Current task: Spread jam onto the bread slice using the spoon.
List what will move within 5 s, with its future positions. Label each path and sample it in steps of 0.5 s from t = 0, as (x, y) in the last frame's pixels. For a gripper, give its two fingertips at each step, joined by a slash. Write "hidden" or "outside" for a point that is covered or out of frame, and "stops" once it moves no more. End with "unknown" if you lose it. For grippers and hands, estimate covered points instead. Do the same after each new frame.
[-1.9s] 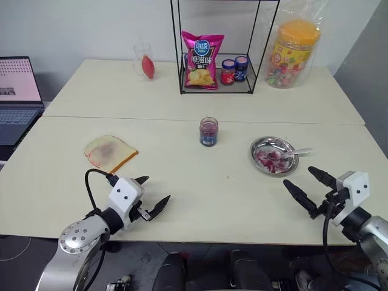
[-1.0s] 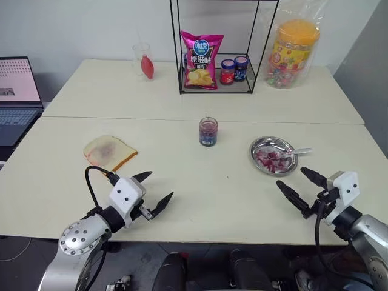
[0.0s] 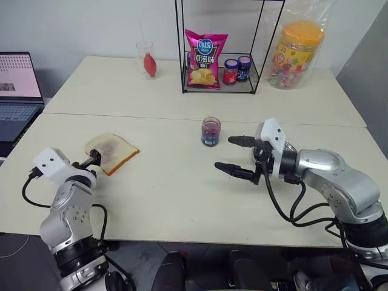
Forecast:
bread slice: (110, 153) (110, 153) (110, 153) (123, 157) (174, 172) (199, 179) (199, 179) (202, 178) (198, 179) stops
left gripper: (72, 164)/(95, 153) (82, 162)/(99, 157) (91, 160)/(102, 161) (111, 159)/(113, 165) (162, 165)/(159, 173) (188, 170)/(188, 176) (181, 161)/(194, 171) (200, 137)/(213, 167) (228, 155)/(232, 189) (229, 160)/(234, 194) (227, 161)/(231, 193)
right gripper: (215, 164)/(228, 139) (216, 163)/(229, 139) (217, 162)/(230, 138) (225, 169)/(238, 145) (245, 200)/(255, 173) (247, 202)/(258, 175) (258, 189)/(273, 166) (302, 142)/(329, 140) (306, 142)/(323, 153) (300, 136)/(304, 145) (303, 136)/(305, 144)

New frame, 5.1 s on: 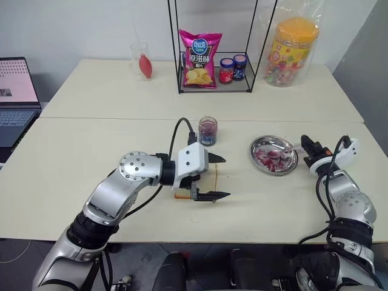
metal spoon: (287, 151) (279, 129) (227, 95) (210, 108) (205, 119) (203, 124) (205, 122) (207, 119) (208, 117) (209, 115) (209, 109)
dark red jam dollop: hidden hidden hidden hidden hidden hidden hidden (199, 129) (199, 128) (199, 124) (197, 118)
left gripper: (226, 161)/(231, 193) (196, 141)/(209, 168) (163, 129)/(183, 148) (160, 132)/(181, 150) (153, 133)/(174, 150) (153, 134)/(174, 151) (155, 133)/(176, 150) (157, 132)/(178, 149) (158, 133)/(179, 150) (159, 132)/(179, 149) (160, 129)/(181, 148)
right gripper: (304, 136)/(306, 144) (295, 107)/(297, 117) (231, 65)/(234, 74) (206, 84)/(211, 90) (197, 100)/(202, 105) (198, 108)/(202, 112) (203, 103)/(207, 109) (209, 98)/(212, 105) (212, 95)/(215, 103) (216, 93)/(218, 101) (220, 85)/(222, 94)

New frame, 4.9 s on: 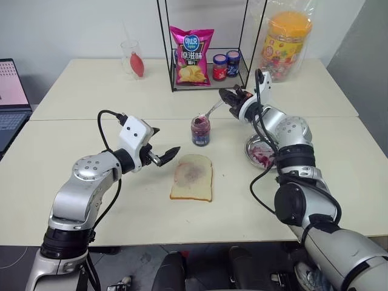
metal spoon: (210, 112) (206, 96) (200, 129) (195, 162) (203, 148) (196, 160) (196, 163) (196, 163) (195, 165) (199, 165) (207, 166)
dark red jam dollop: (198, 121) (192, 107) (191, 142) (189, 176) stops
left gripper: (160, 129)/(181, 147) (160, 130)/(180, 151) (156, 153)/(172, 176) (152, 175)/(164, 202) (157, 173)/(170, 198) (160, 168)/(173, 195) (157, 173)/(170, 199) (153, 177)/(166, 203) stops
right gripper: (220, 90)/(222, 98) (218, 69)/(220, 78) (204, 105)/(207, 112) (190, 141)/(195, 147) (199, 126)/(204, 133) (201, 136)/(205, 145) (203, 139)/(207, 148) (203, 139)/(206, 148) (201, 141)/(204, 149) (204, 143)/(208, 151) (214, 144)/(218, 152)

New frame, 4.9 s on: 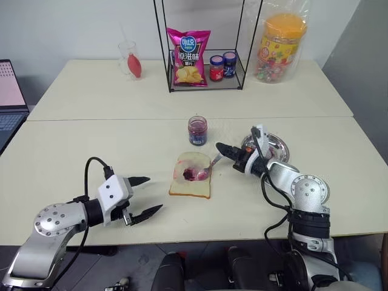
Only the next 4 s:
metal spoon: (210, 166) (198, 166) (203, 159) (224, 140) (262, 139) (279, 145) (277, 148) stops
left gripper: (150, 179)/(163, 204) (151, 178)/(163, 203) (152, 177)/(164, 203) (162, 167)/(174, 196) (199, 150)/(208, 182) (223, 147)/(230, 180) (225, 150)/(232, 183) (212, 138)/(222, 169) (157, 144)/(170, 170)
right gripper: (216, 144)/(220, 152) (204, 143)/(208, 151) (210, 136)/(214, 144) (234, 117)/(237, 126) (278, 119)/(279, 129) (296, 128)/(297, 138) (290, 131)/(292, 142) (297, 125)/(309, 133) (286, 147)/(301, 136)

